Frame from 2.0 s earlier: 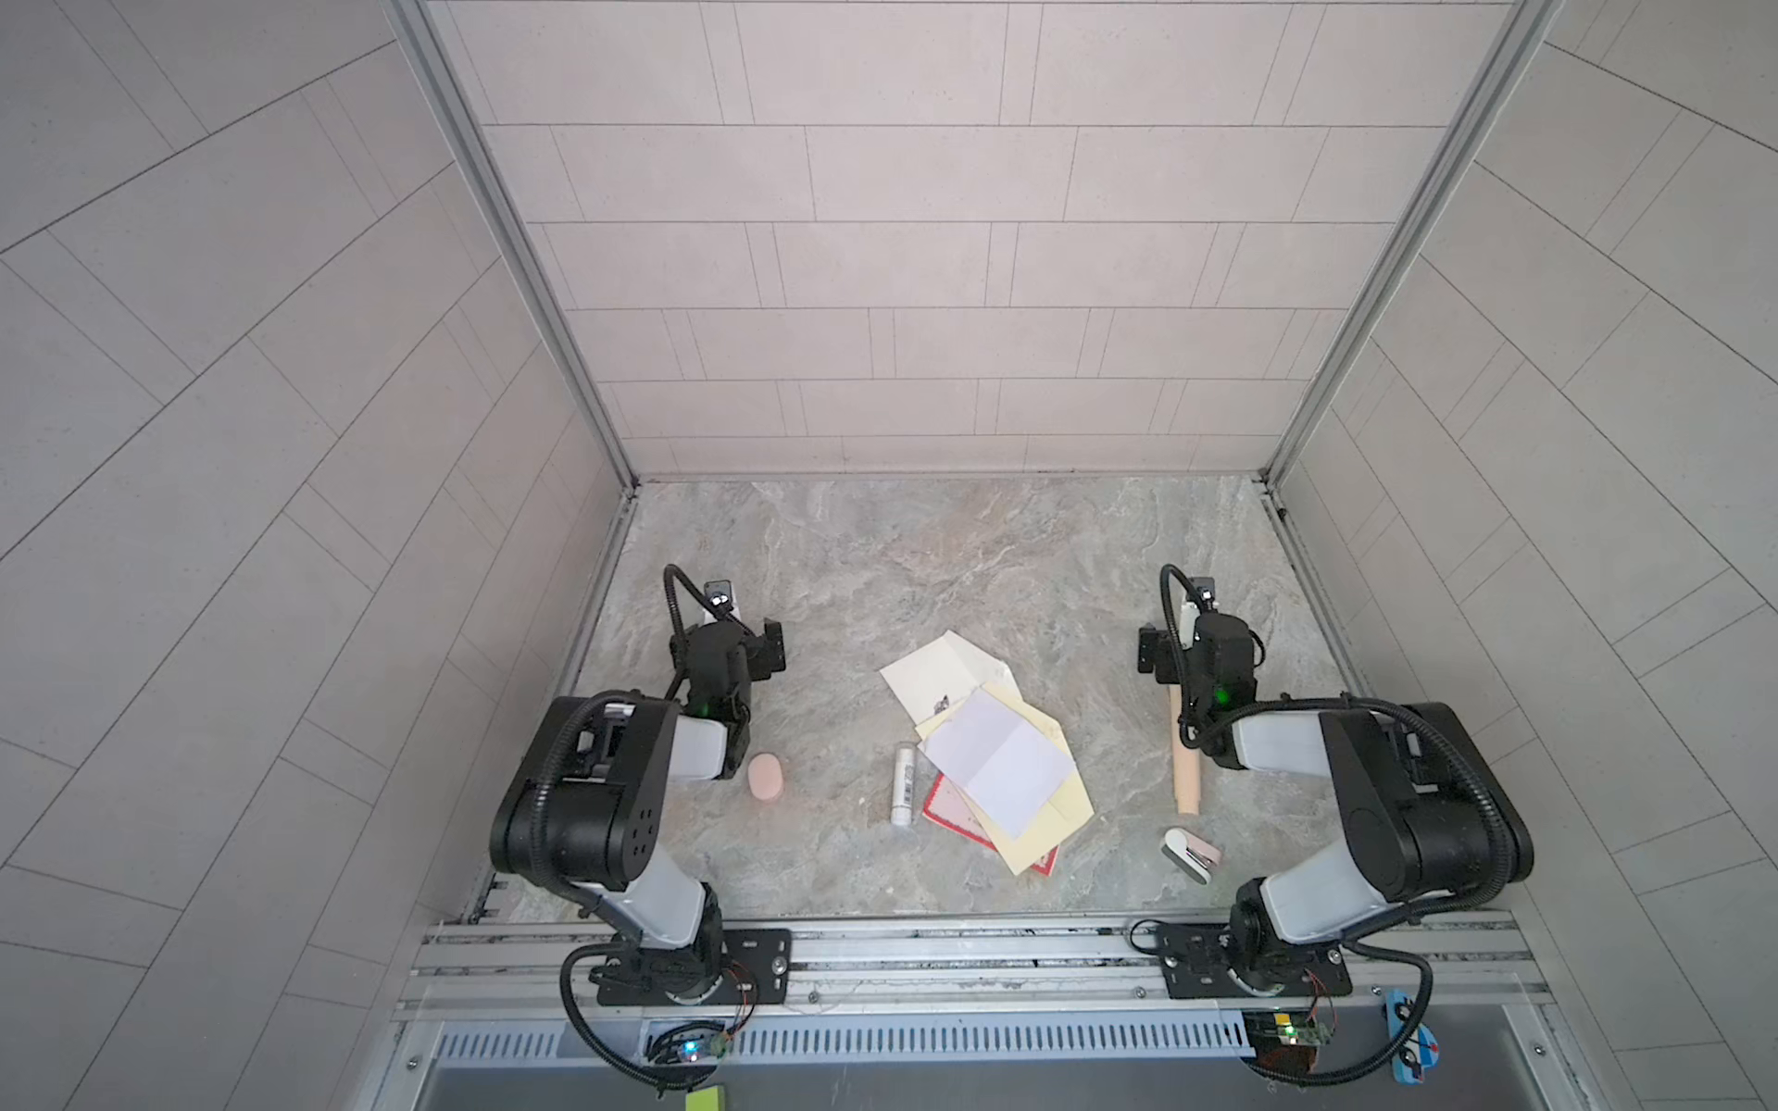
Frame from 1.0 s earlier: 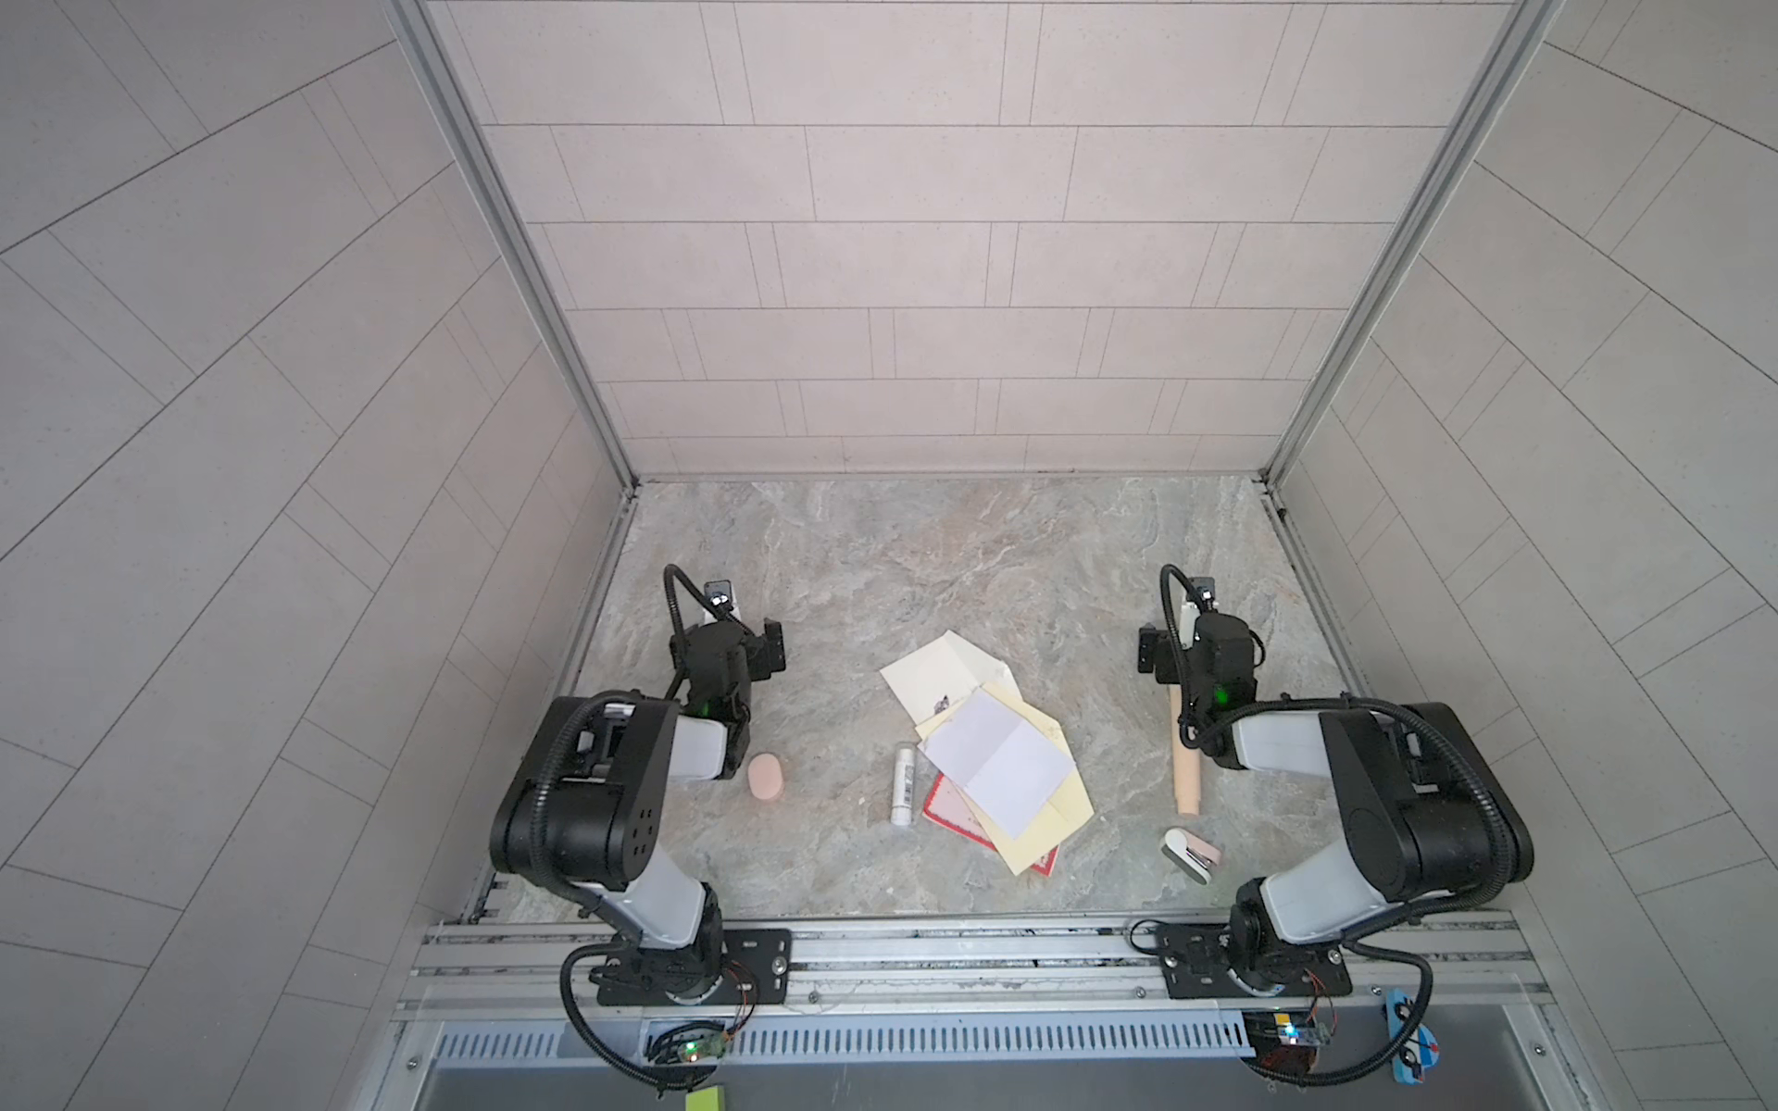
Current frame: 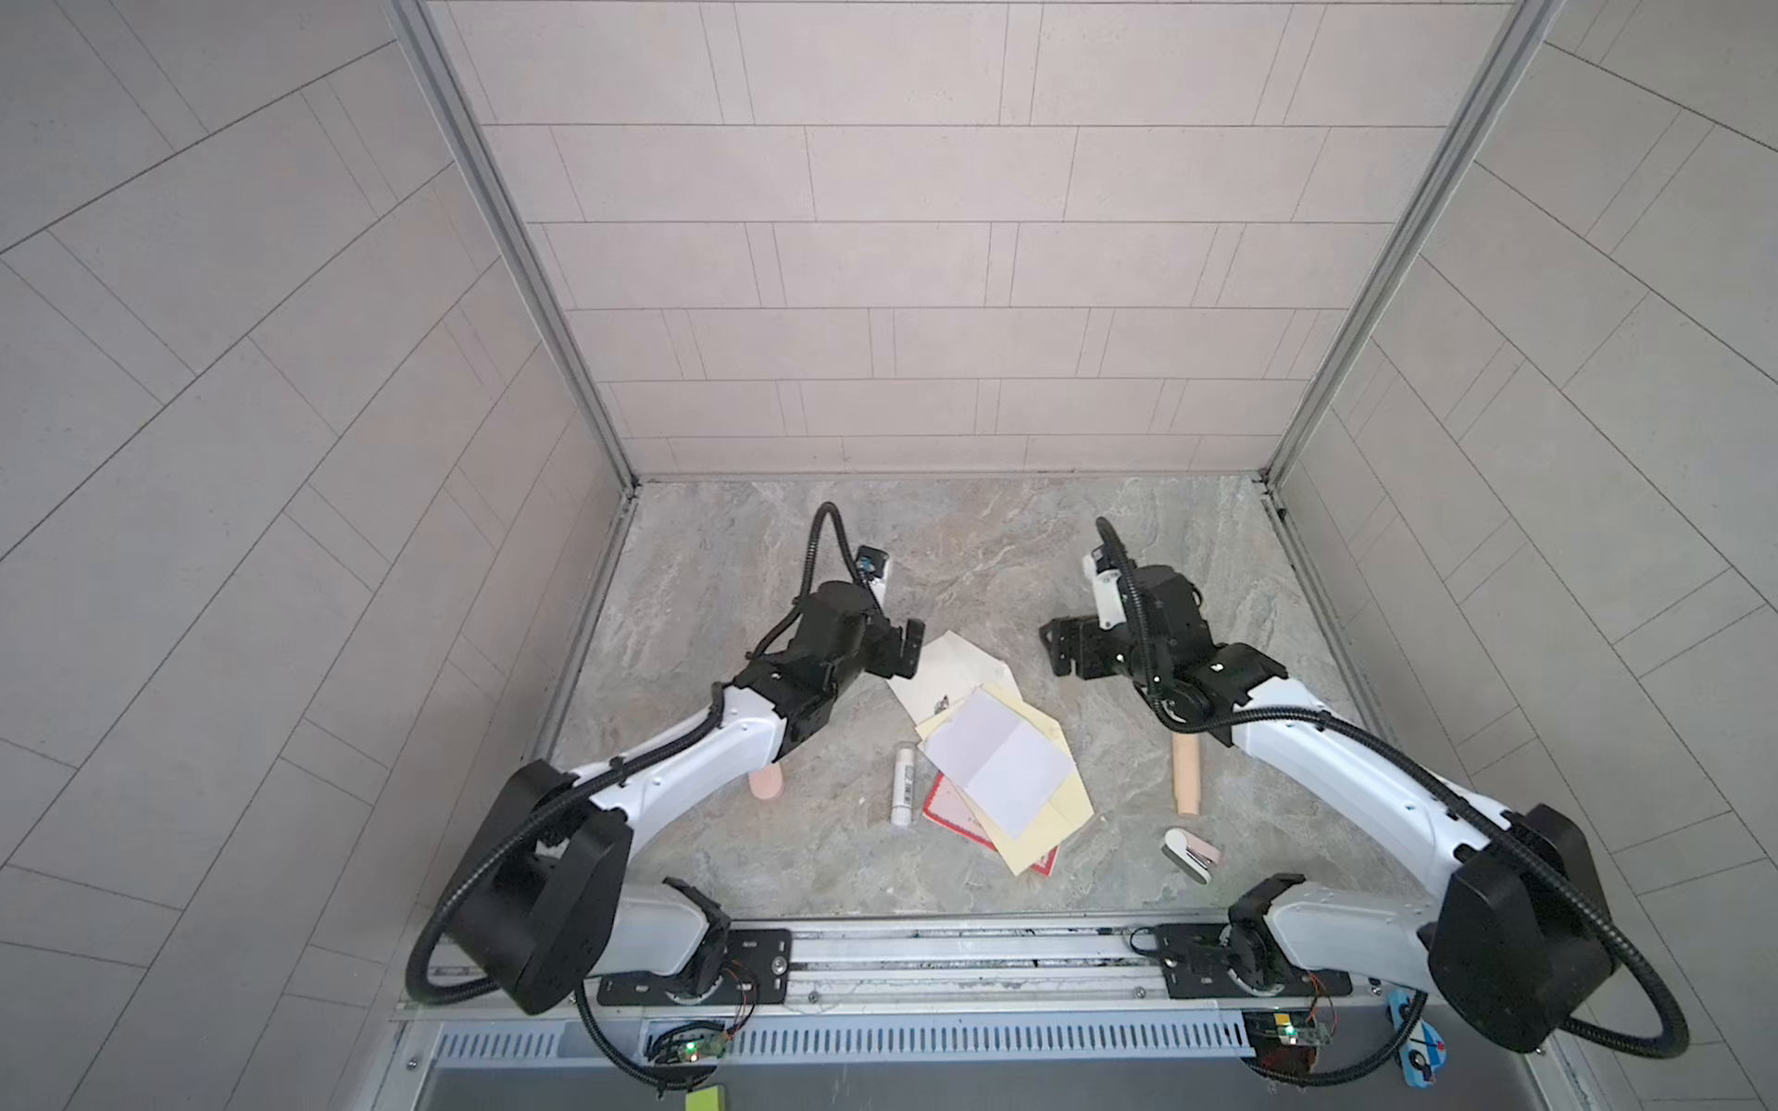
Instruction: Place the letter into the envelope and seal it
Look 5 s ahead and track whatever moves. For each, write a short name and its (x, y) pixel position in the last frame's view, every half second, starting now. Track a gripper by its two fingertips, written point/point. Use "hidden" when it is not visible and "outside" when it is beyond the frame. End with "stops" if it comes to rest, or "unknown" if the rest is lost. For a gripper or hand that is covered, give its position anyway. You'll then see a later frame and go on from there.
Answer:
white letter sheet: (995, 758) (996, 760) (1000, 764) (1009, 765) (1011, 757) (1011, 748) (1003, 672) (1016, 573) (1022, 565) (1020, 585) (1048, 719)
left gripper: (920, 628)/(911, 672) (997, 740)/(970, 779) (1003, 770)/(972, 803) (1003, 774)/(973, 804) (1003, 768)/(977, 792) (1000, 746)/(986, 766) (988, 679)/(981, 687) (999, 589)/(996, 595) (1002, 578)/(999, 584) (982, 591)/(977, 599) (967, 728)/(955, 746)
right gripper: (1045, 628)/(1056, 672) (1034, 732)/(1047, 763) (1032, 772)/(1078, 792) (1023, 757)/(1067, 778) (1013, 738)/(1054, 756) (1009, 734)/(1042, 742) (1022, 665)/(1034, 673) (1020, 614)/(1026, 623) (1018, 583)/(1023, 592) (1022, 583)/(1028, 592) (1051, 713)/(1059, 725)

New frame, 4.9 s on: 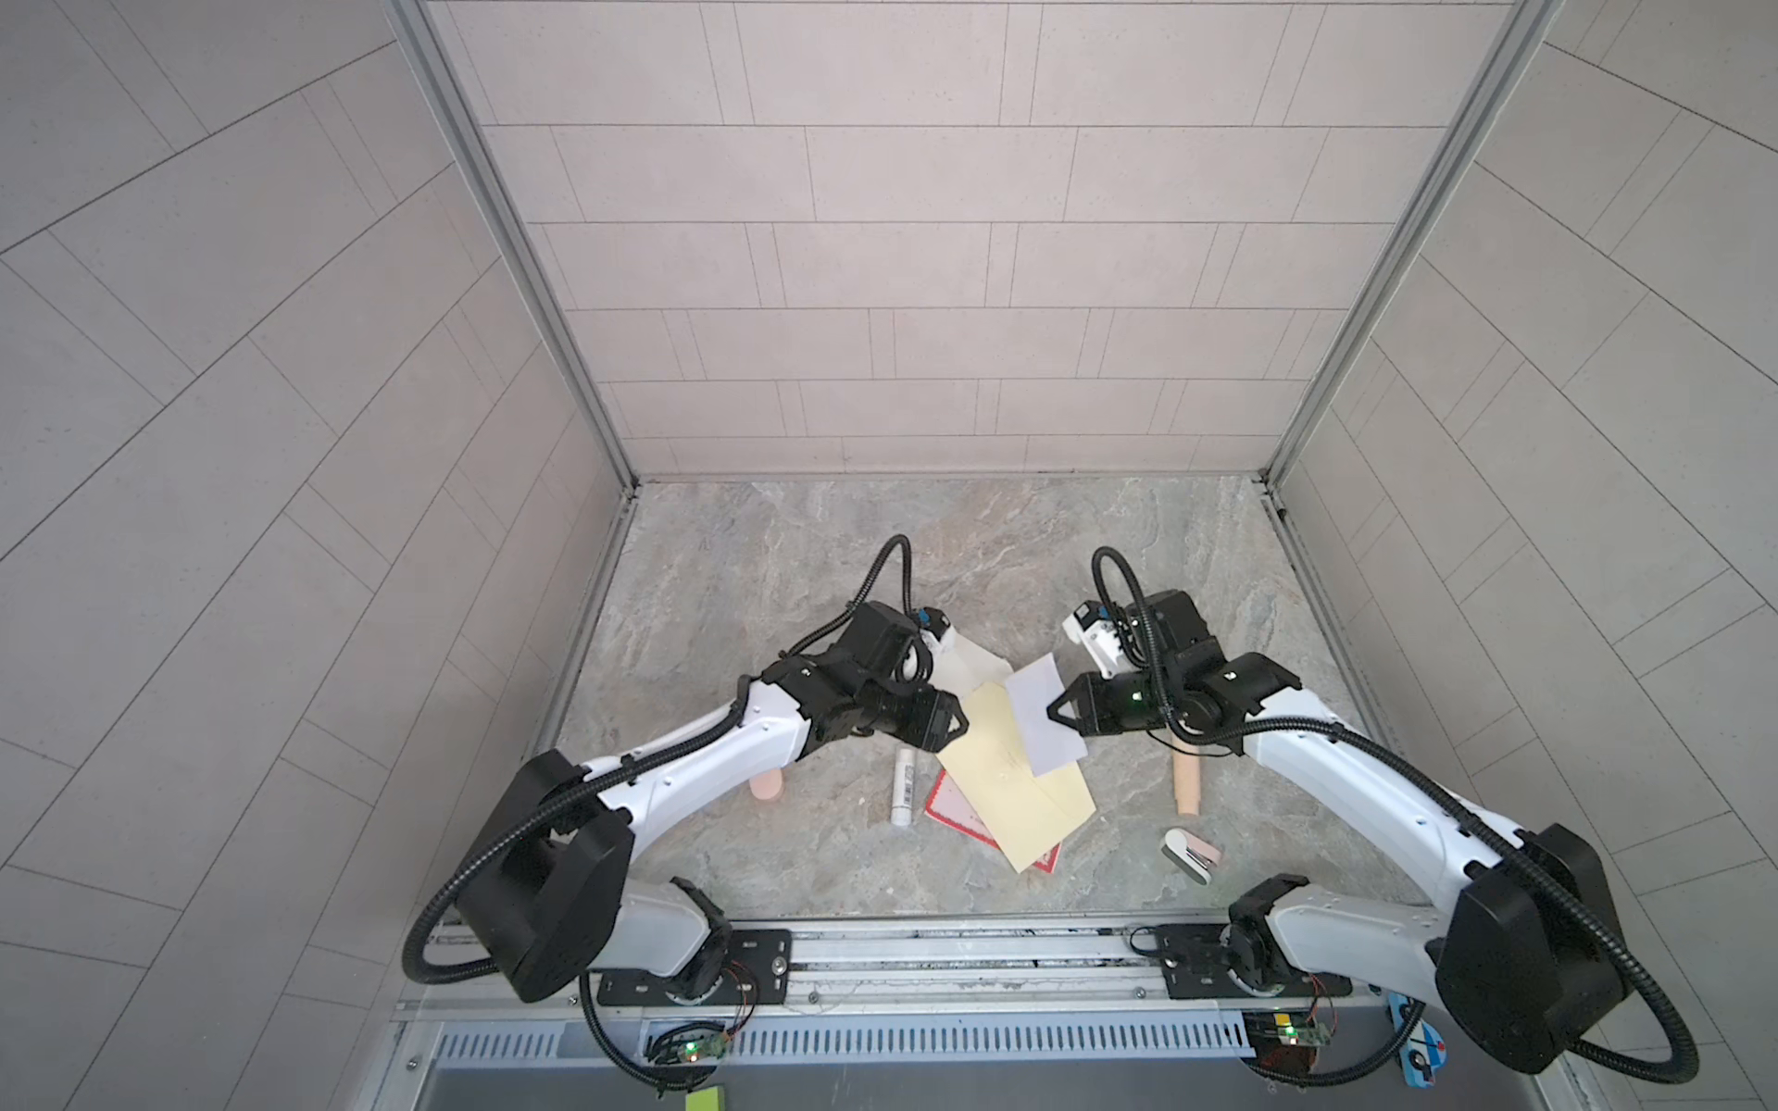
white letter sheet: (1045, 714) (1067, 755) (1067, 761) (1062, 756) (1056, 749) (1053, 738) (1068, 737) (1073, 740) (1053, 747) stops
yellow envelope: (1008, 775) (1017, 772) (1020, 772) (1026, 766) (1031, 761) (1028, 756) (1044, 759) (1051, 760) (1031, 763) stops
white envelope: (956, 697) (964, 694) (970, 694) (995, 686) (1014, 680) stops
red-bordered card: (1000, 808) (1000, 808) (1000, 803) (1000, 791) (1000, 782) (1001, 778) (1018, 778) (1021, 780) (1002, 775) stops
left gripper: (967, 722)/(956, 739) (970, 767)/(950, 794) (983, 764)/(964, 792) (987, 740)/(969, 763) (985, 730)/(970, 750) (981, 746)/(966, 769) (983, 746)/(966, 768) (992, 751)/(975, 773) (998, 755)/(980, 777) (993, 752)/(975, 774) (980, 754)/(963, 776)
right gripper: (1047, 708)/(1056, 719) (1072, 747)/(1084, 761) (1075, 753)/(1086, 767) (1061, 750)/(1070, 762) (1048, 743)/(1056, 755) (1033, 733)/(1047, 744) (1027, 734)/(1058, 742) (1032, 738)/(1075, 742) (1019, 744)/(1070, 755) stops

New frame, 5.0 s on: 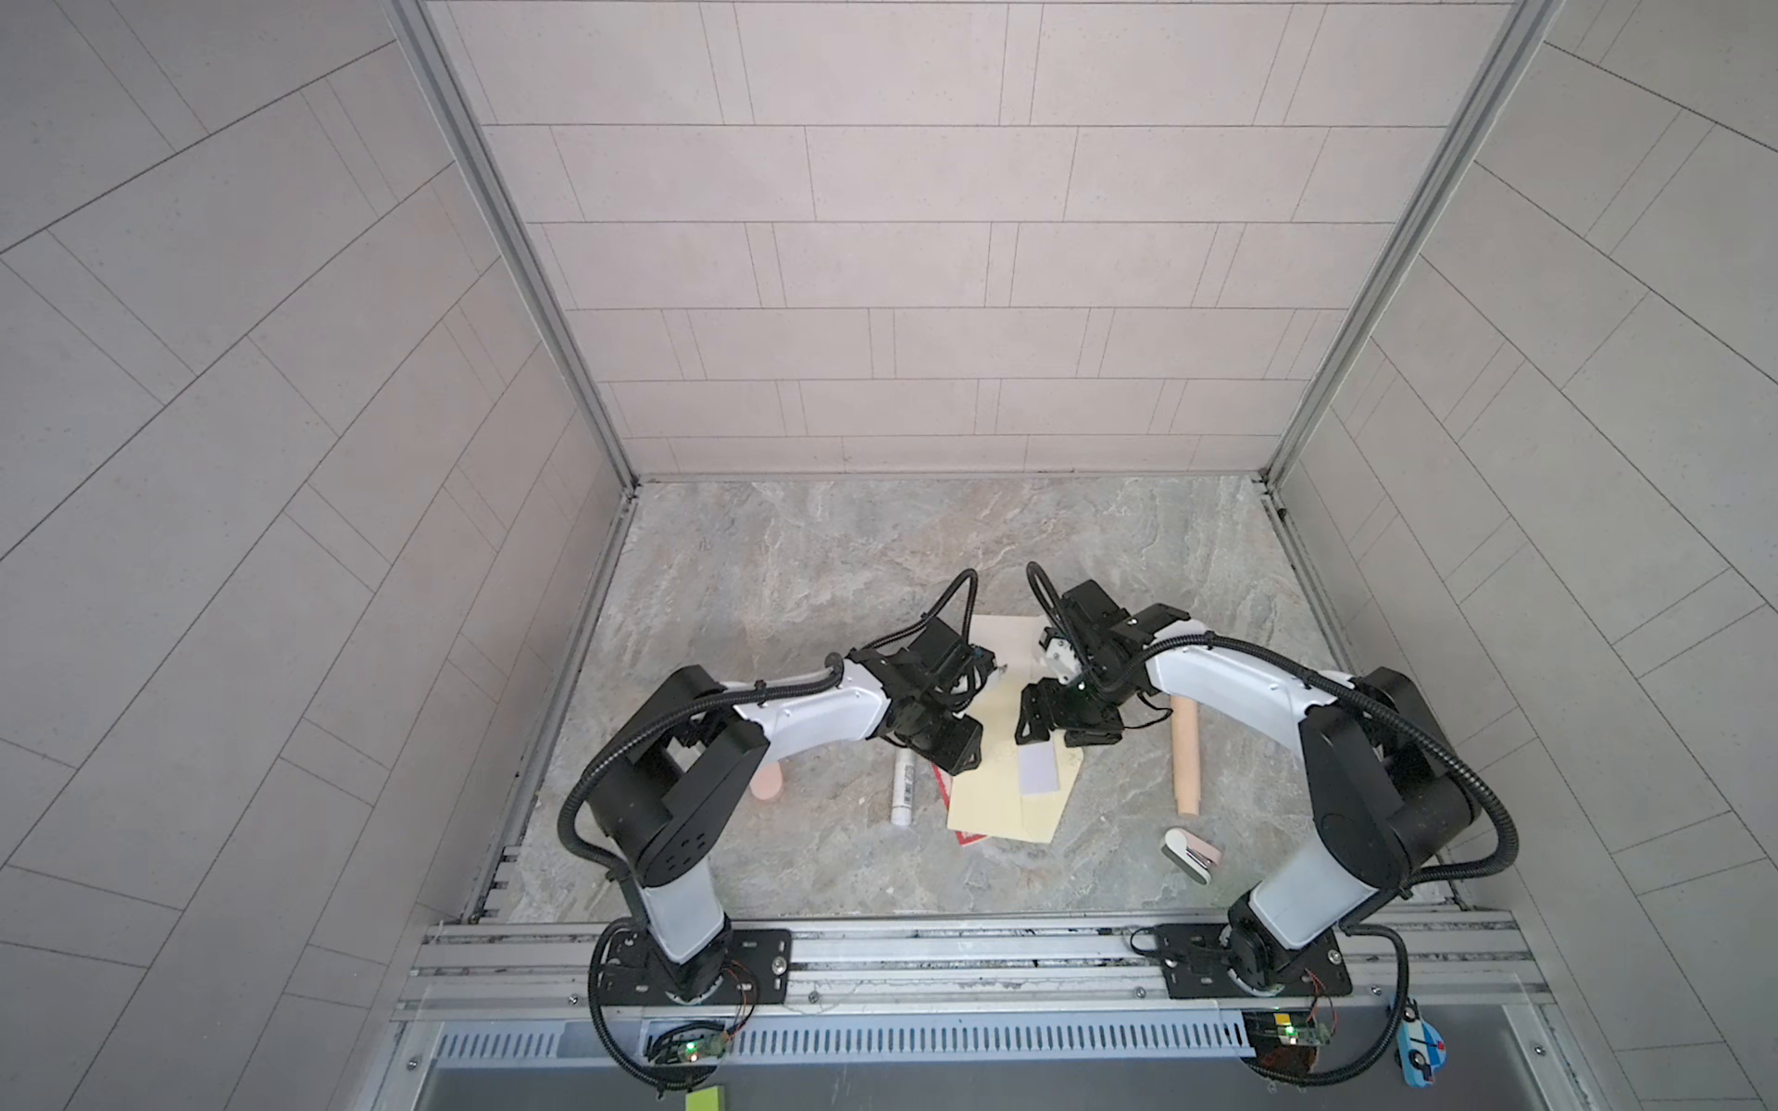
right gripper: (1017, 739)/(1070, 744) (1014, 767)/(1064, 775) (981, 767)/(1028, 778) (1006, 746)/(1056, 752) (1011, 719)/(1059, 723) (1009, 732)/(1056, 734) (995, 743)/(1042, 745) (981, 751)/(1028, 752) (985, 735)/(1032, 735) (981, 712)/(1026, 714) (975, 700)/(1019, 705)

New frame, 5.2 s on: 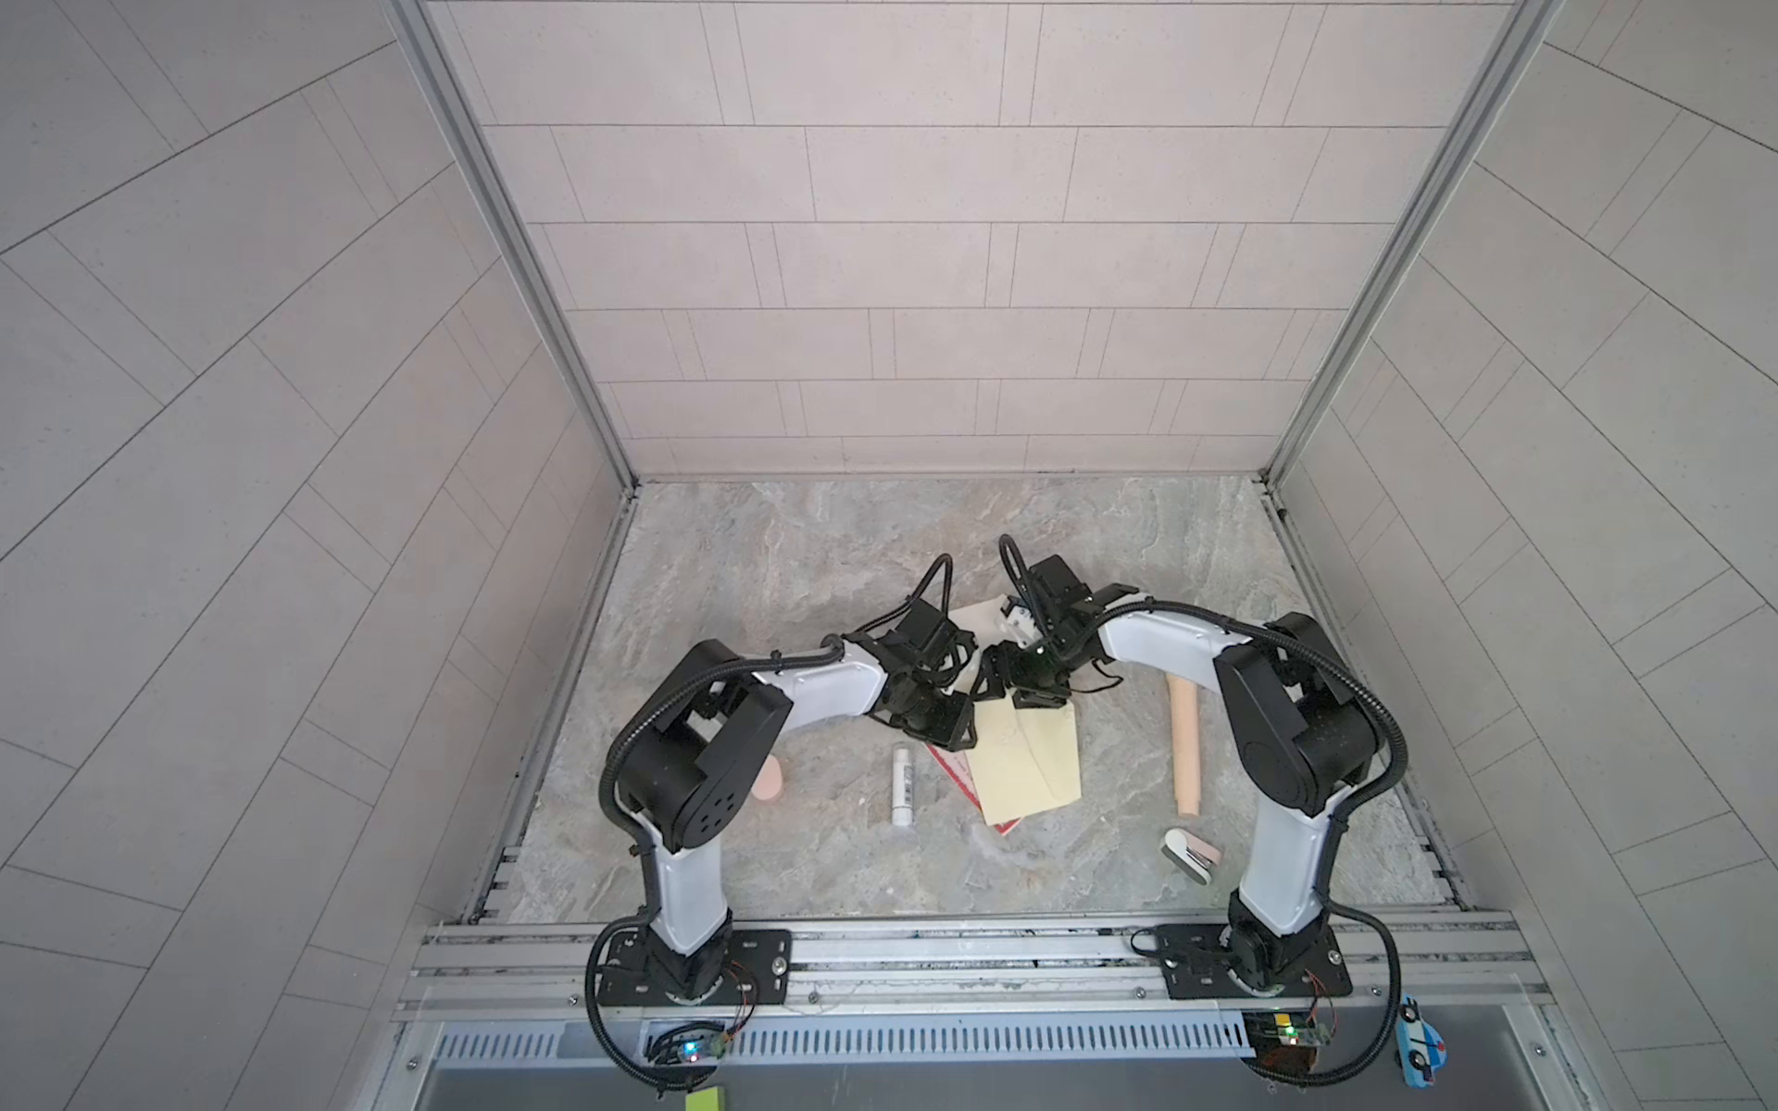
white glue stick: (903, 786) (903, 786) (903, 786) hidden (947, 717) (949, 711) (947, 708) (947, 716) (950, 699) (952, 683) (957, 669)
left gripper: (975, 730)/(961, 750) (965, 716)/(946, 749) (925, 775)/(908, 813) (923, 780)/(904, 813) (947, 736)/(931, 769) (950, 733)/(932, 768) (950, 733)/(931, 768) (948, 740)/(931, 770) (953, 721)/(939, 745) (959, 701)/(947, 720) (967, 684)/(957, 698)
right gripper: (972, 697)/(1017, 705) (986, 660)/(1004, 677) (993, 662)/(1010, 679) (990, 676)/(1009, 693) (964, 689)/(992, 697) (956, 686)/(976, 695) (959, 677)/(970, 685) (984, 656)/(992, 665) (1033, 664)/(1042, 675) (1081, 672)/(1092, 685) (1083, 649)/(1095, 670)

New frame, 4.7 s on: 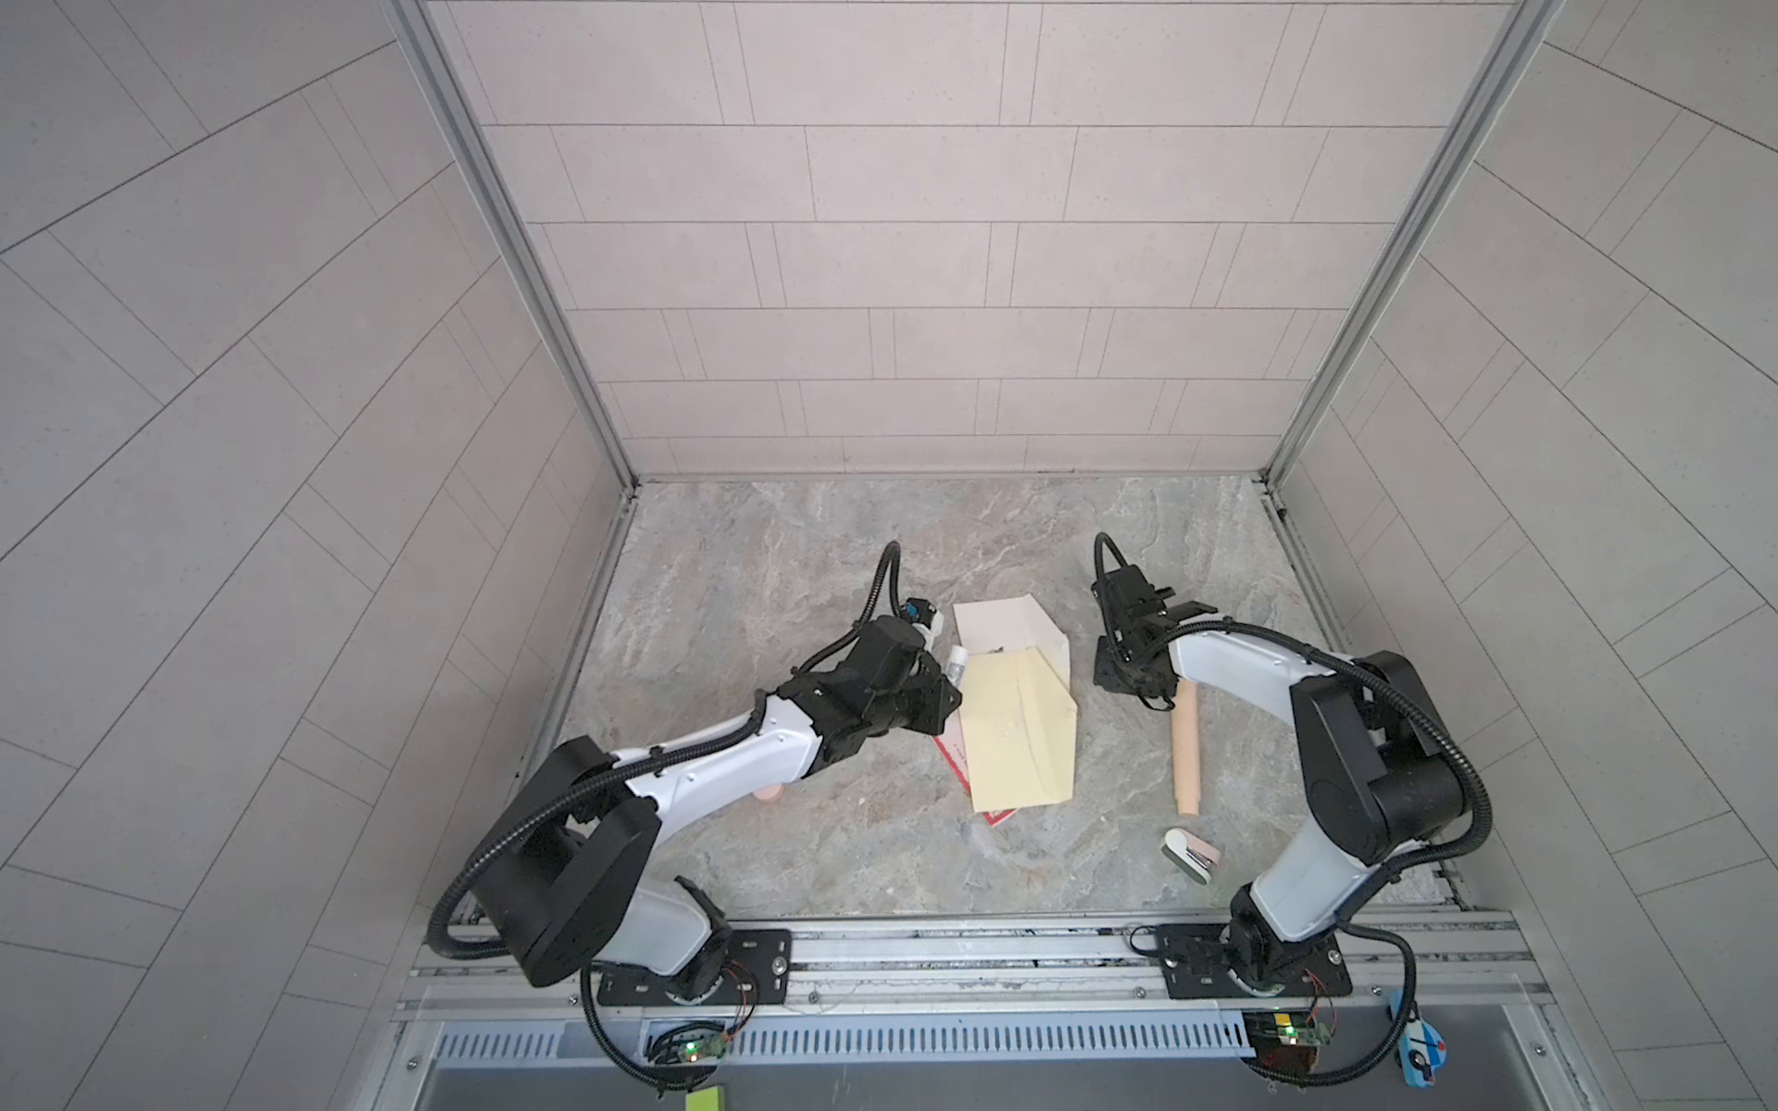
white glue stick: (953, 678) (959, 665) (974, 655) (978, 637) (978, 627) (987, 654) (985, 657) (983, 651) (970, 621) (953, 585) (950, 573)
left gripper: (961, 694)/(950, 711) (970, 679)/(961, 691) (988, 671)/(981, 682) (992, 654)/(984, 665) (990, 643)/(981, 654) (987, 604)/(978, 615) (995, 610)/(987, 621) (993, 614)/(985, 625) (971, 588)/(960, 600) (944, 556)/(931, 570) (936, 545)/(925, 560)
right gripper: (1097, 675)/(1108, 689) (1075, 635)/(1089, 660) (993, 627)/(1014, 651) (970, 628)/(988, 648) (967, 623)/(980, 638) (976, 649)/(985, 658) (973, 649)/(982, 657) (968, 645)/(976, 653) (964, 614)/(973, 624) (962, 577)/(970, 588) (956, 572)/(966, 582)

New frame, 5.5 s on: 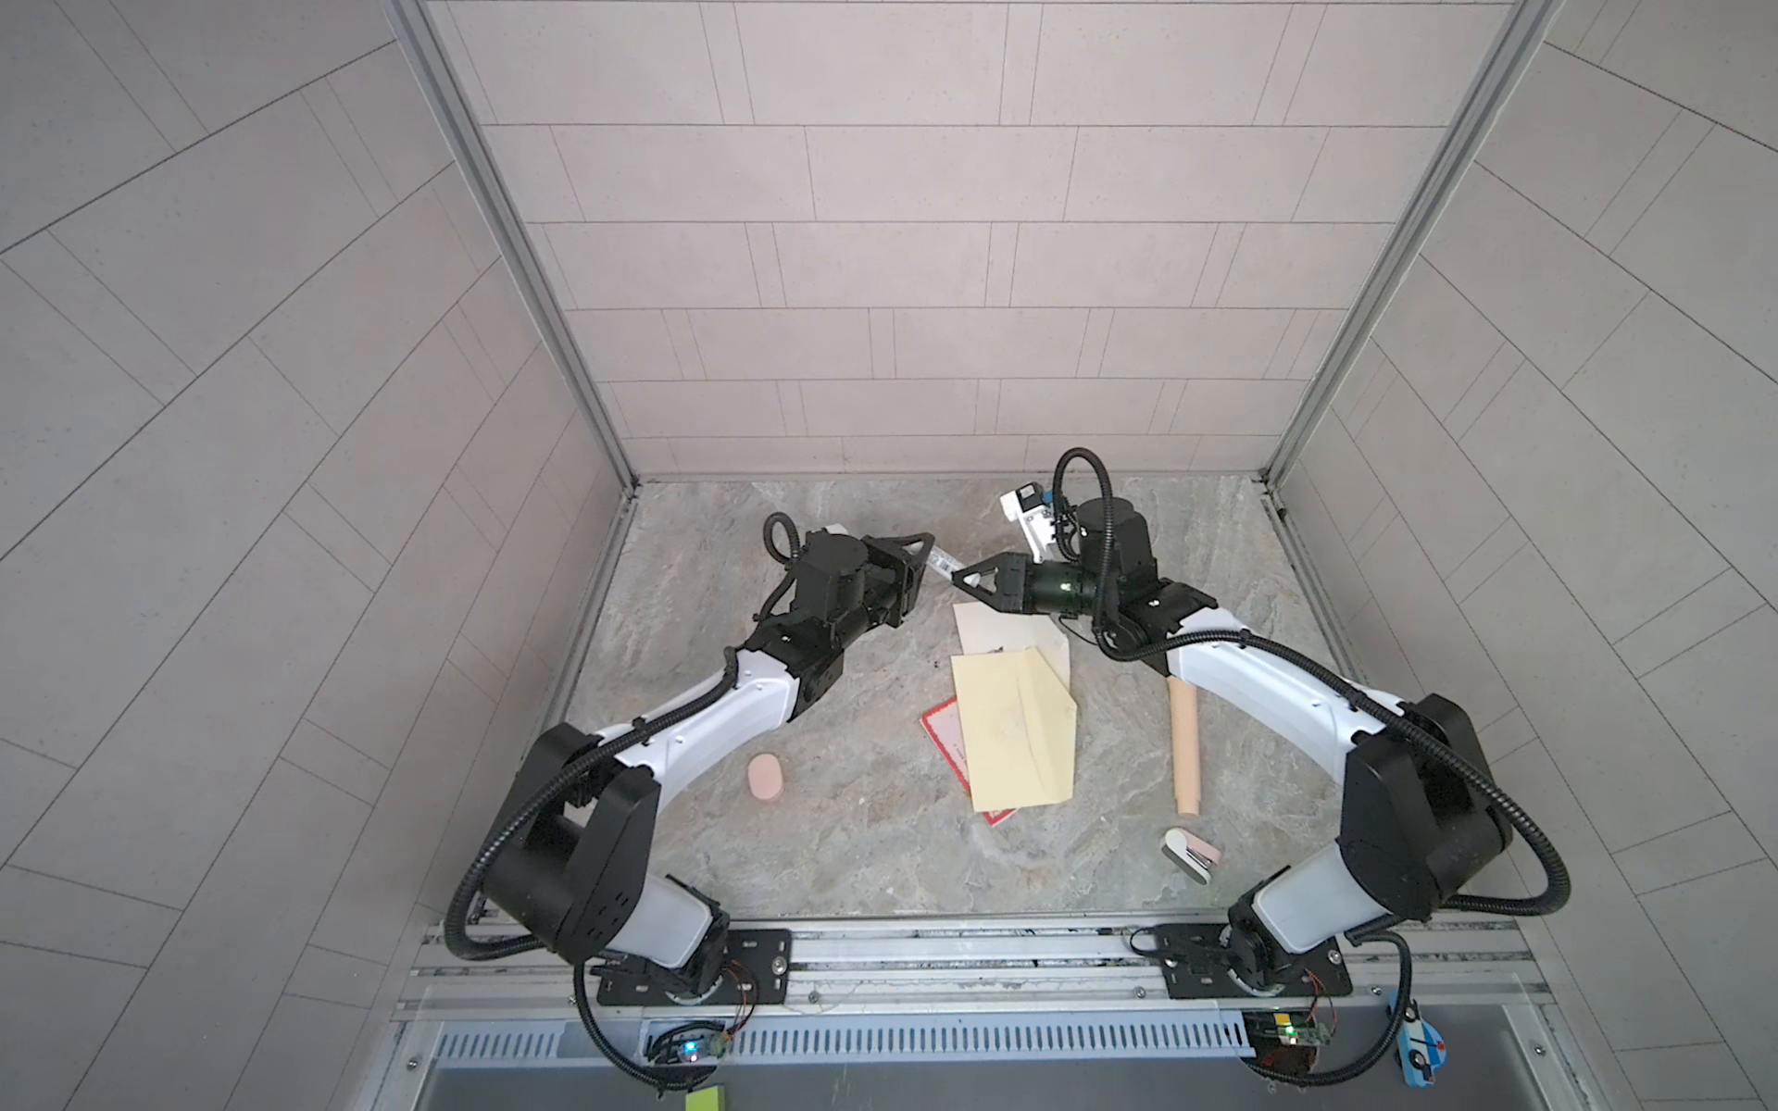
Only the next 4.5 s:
white glue stick: (950, 567) (948, 560) (944, 555) (958, 536) (968, 529) (969, 529) (964, 541) (970, 554) (960, 545) (951, 550)
left gripper: (933, 539)/(925, 555) (944, 539)/(932, 558) (950, 536)/(936, 555) (970, 521)/(963, 534) (984, 515)/(975, 528) (986, 514)/(976, 528) (980, 527)/(974, 540) (987, 550)/(981, 559) (978, 533)/(969, 545) (970, 533)/(959, 549)

